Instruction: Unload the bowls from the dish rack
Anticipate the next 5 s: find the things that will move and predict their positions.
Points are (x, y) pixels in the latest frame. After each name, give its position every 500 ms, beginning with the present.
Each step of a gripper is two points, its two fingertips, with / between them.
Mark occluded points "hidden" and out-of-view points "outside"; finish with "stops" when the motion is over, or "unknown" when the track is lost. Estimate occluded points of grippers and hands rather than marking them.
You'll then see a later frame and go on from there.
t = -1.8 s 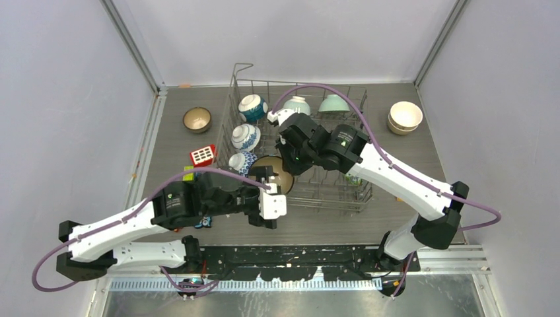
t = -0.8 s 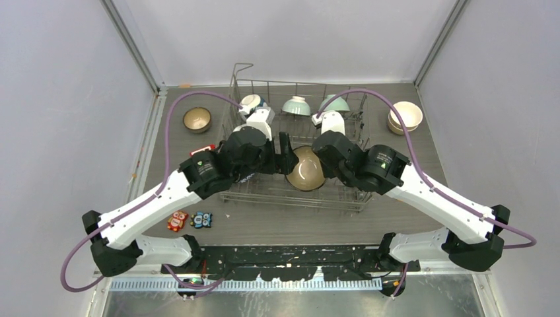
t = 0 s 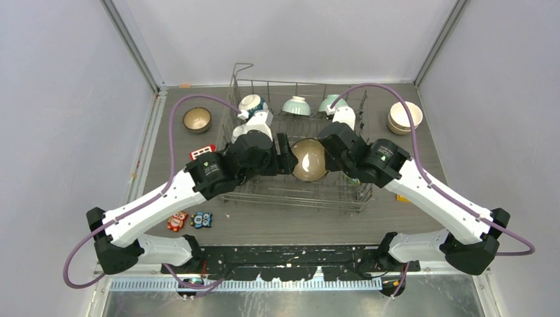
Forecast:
robot's left gripper: (277, 160)/(297, 159) (288, 162)/(296, 162) (288, 165)/(291, 165) (290, 167)/(292, 167) (288, 163)/(298, 164) (288, 156)/(300, 156) (288, 158)/(299, 159) (289, 164)/(296, 164) (286, 160)/(295, 160) stops

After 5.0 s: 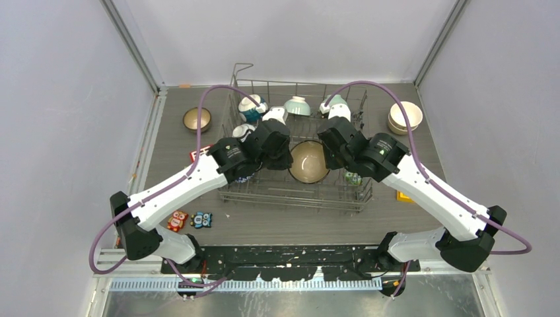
large brown bowl: (309, 162) (280, 139) (223, 96) (181, 101) (168, 123) (169, 138) stops
robot's left gripper: (289, 159)/(290, 159) (263, 141)/(264, 141) (206, 98)/(207, 97) (165, 110)/(166, 109) (159, 141)/(160, 140) (162, 154)/(162, 153) (166, 158)/(166, 157) (166, 156)/(166, 156) (164, 154)/(165, 150) (162, 156)/(167, 142) (150, 140)/(163, 116)
robot's right gripper: (328, 156)/(331, 155) (325, 152)/(356, 147) (344, 170)/(373, 165) (340, 180)/(366, 175) (333, 183)/(358, 177) (329, 183)/(354, 177) (326, 183)/(351, 178) stops

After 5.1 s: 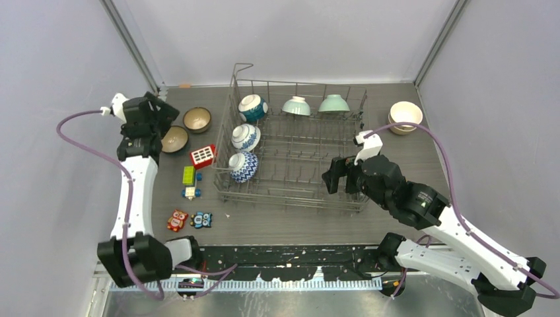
robot's left gripper: (157, 132)/(172, 109) (193, 123)/(214, 112) (217, 139)/(236, 132) (215, 149)/(235, 143) (217, 153)/(235, 148) stops
robot's right gripper: (324, 175)/(350, 169) (318, 148)/(347, 143) (280, 143)/(305, 142) (256, 148)/(275, 152) (248, 150)/(263, 156) (250, 156)/(264, 163) (246, 160)/(263, 166) (244, 163)/(262, 169) (245, 164)/(262, 173) (245, 164)/(258, 173) (246, 162)/(257, 171)

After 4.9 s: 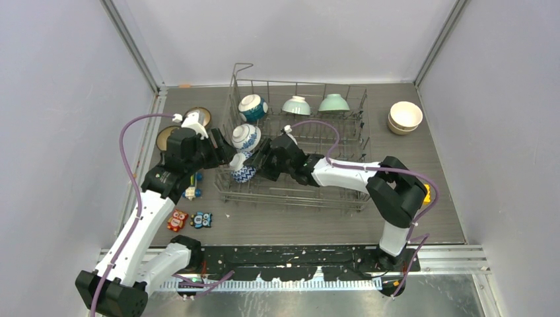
robot's right gripper: (246, 163)/(258, 171) (246, 162)/(255, 169) (246, 160)/(254, 167) (246, 153)/(253, 159) (245, 153)/(250, 159) (244, 154)/(247, 158) (242, 153)/(244, 156) (236, 155)/(238, 158) (235, 156)/(236, 157) (234, 156)/(234, 157) (241, 156)/(242, 157)

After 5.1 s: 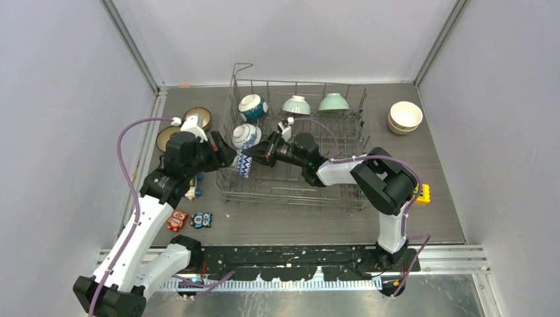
blue zigzag bowl with red interior: (242, 162) (254, 152) (276, 137) (303, 127) (313, 118) (303, 128) (290, 154) (285, 177) (280, 201) (279, 212) (280, 217)
robot's left gripper: (219, 156)/(236, 152) (213, 156)/(235, 152) (211, 153)/(234, 148) (207, 149)/(230, 144) (205, 148)/(230, 143) (205, 149)/(230, 144) (208, 146)/(233, 142) (210, 146)/(234, 144) (217, 148)/(241, 154) (234, 153)/(254, 167) (255, 171)/(274, 194)
robot's right gripper: (243, 153)/(243, 154) (251, 146)/(251, 147) (275, 130)/(275, 131) (303, 122)/(303, 122) (311, 119)/(311, 119) (293, 143)/(294, 142) (280, 180)/(281, 178) (280, 201)/(281, 199) (282, 216)/(282, 214) (287, 230)/(286, 228) (287, 232)/(286, 230)

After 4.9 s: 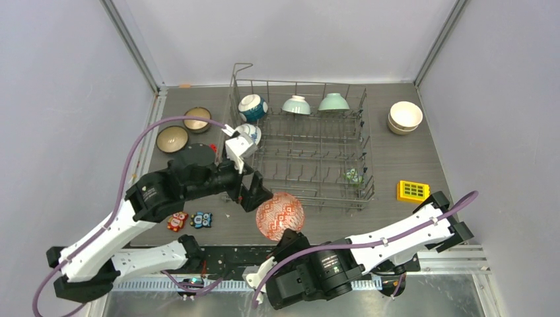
robot's left gripper: (254, 171)/(273, 193) (253, 171)/(273, 196) (255, 175)/(273, 199) (255, 176)/(272, 198) (257, 179)/(272, 199) (255, 184)/(268, 201) (262, 191)/(269, 200) (261, 188)/(272, 202) (268, 198)/(268, 199) (267, 197)/(268, 197) (268, 193)/(269, 194)
robot's right gripper: (287, 232)/(286, 230) (287, 232)/(287, 231) (287, 232)/(287, 231) (287, 232)/(286, 231) (286, 233)/(285, 231) (283, 235)/(282, 233) (283, 235)/(282, 233) (283, 236)/(282, 234) (283, 234)/(282, 233) (284, 235)/(280, 228) (287, 243)/(275, 217)

